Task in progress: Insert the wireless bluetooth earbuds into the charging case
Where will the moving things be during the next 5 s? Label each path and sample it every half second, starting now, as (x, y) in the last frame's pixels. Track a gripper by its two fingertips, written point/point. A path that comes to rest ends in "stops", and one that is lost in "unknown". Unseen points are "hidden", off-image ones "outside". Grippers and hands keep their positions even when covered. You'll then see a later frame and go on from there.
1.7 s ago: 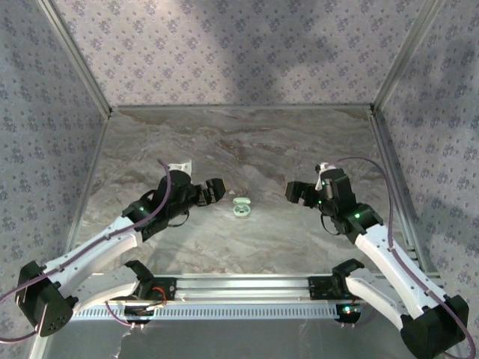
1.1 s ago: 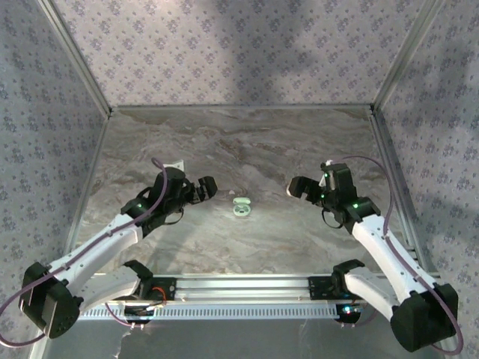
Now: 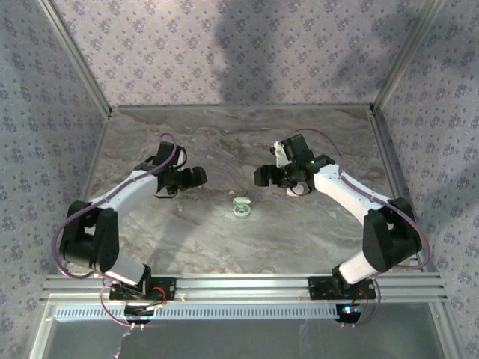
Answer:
robot's left gripper: (183, 186)/(203, 180) (194, 187)/(212, 181) (200, 188)/(217, 183) (209, 188)/(227, 185) (208, 189)/(229, 185) (198, 183)/(221, 180) (190, 172)/(210, 169) (200, 170)/(212, 168) (198, 184)/(208, 182) (196, 182)/(204, 179) (197, 182)/(204, 180)
robot's right gripper: (256, 180)/(273, 181) (261, 185)/(278, 185) (264, 186)/(282, 186) (265, 186)/(282, 186) (265, 186)/(283, 187) (266, 185)/(284, 185) (267, 185)/(285, 186) (272, 185)/(290, 186) (272, 186)/(289, 187) (269, 188)/(285, 188) (267, 189)/(284, 189)

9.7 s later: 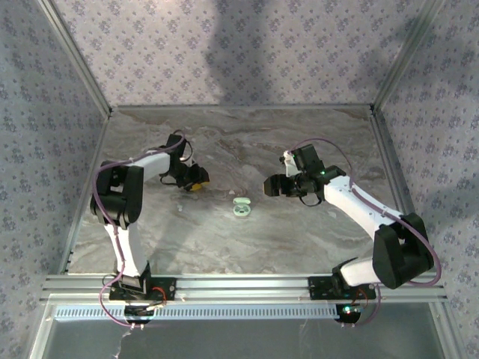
robot's left gripper: (201, 187)/(208, 183) (201, 186)/(207, 182) (202, 182)/(207, 179) (203, 182)/(207, 180) (203, 183)/(207, 182) (202, 182)/(206, 182) (207, 184)/(211, 184) (213, 190)/(217, 190) (225, 202)/(229, 202) (227, 203)/(231, 202) (223, 202)/(227, 201)
robot's right gripper: (266, 189)/(281, 190) (266, 190)/(281, 190) (266, 191)/(281, 191) (266, 191)/(281, 191) (266, 191)/(281, 191) (266, 190)/(282, 191) (270, 186)/(288, 188) (269, 192)/(284, 195) (266, 200)/(281, 202) (266, 205)/(268, 205) (258, 201)/(260, 202)

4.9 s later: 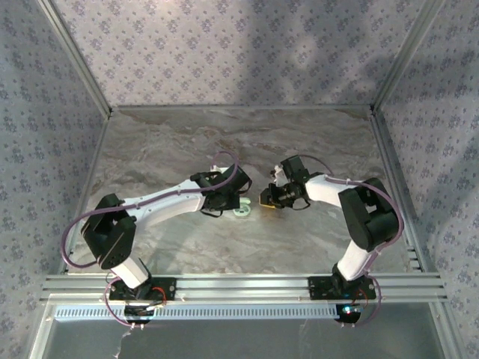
robot's left gripper: (225, 201)/(229, 201) (220, 202)/(224, 201) (219, 202)/(223, 202) (219, 203)/(223, 203) (224, 204)/(228, 203) (231, 207)/(234, 207) (236, 205)/(240, 205) (239, 206)/(243, 206) stops
robot's right gripper: (260, 203)/(263, 204) (254, 206)/(254, 206) (251, 210)/(251, 210) (247, 214)/(247, 214) (261, 207)/(262, 207) (278, 201)/(279, 201) (281, 199)/(282, 199) stops

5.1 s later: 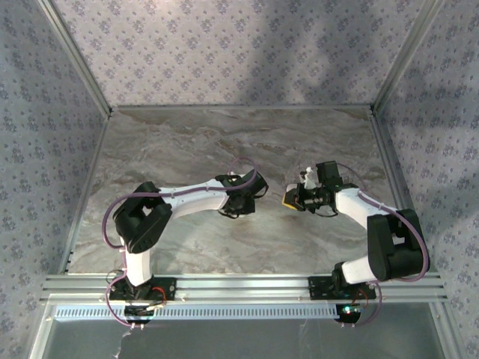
robot's left gripper: (239, 208)/(245, 208) (239, 208)/(245, 208) (236, 206)/(246, 206) (214, 189)/(241, 190) (197, 203)/(223, 203) (187, 205)/(212, 199) (167, 212)/(188, 198) (171, 213)/(190, 198) (175, 209)/(194, 195) (177, 208)/(198, 195) (185, 199)/(205, 187)
robot's right gripper: (282, 201)/(283, 202) (282, 202)/(283, 202) (281, 202)/(282, 203) (274, 196)/(284, 201) (264, 200)/(284, 204) (260, 198)/(282, 200) (260, 185)/(284, 187) (258, 183)/(277, 184) (259, 184)/(276, 185) stops

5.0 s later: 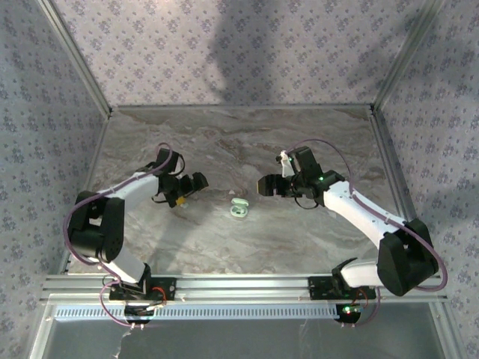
robot's left gripper: (185, 200)/(205, 187) (183, 198)/(203, 185) (180, 197)/(199, 185) (181, 200)/(200, 188) (182, 204)/(202, 192) (172, 197)/(191, 183) (155, 207)/(174, 191) (155, 218)/(173, 203) stops
robot's right gripper: (259, 188)/(276, 188) (259, 188)/(275, 189) (255, 192)/(271, 192) (254, 193)/(270, 193) (252, 194)/(268, 194) (242, 187)/(258, 187) (206, 181)/(215, 181) (188, 189)/(197, 189) (187, 194)/(194, 195) (183, 200)/(191, 200) (183, 202)/(190, 203)

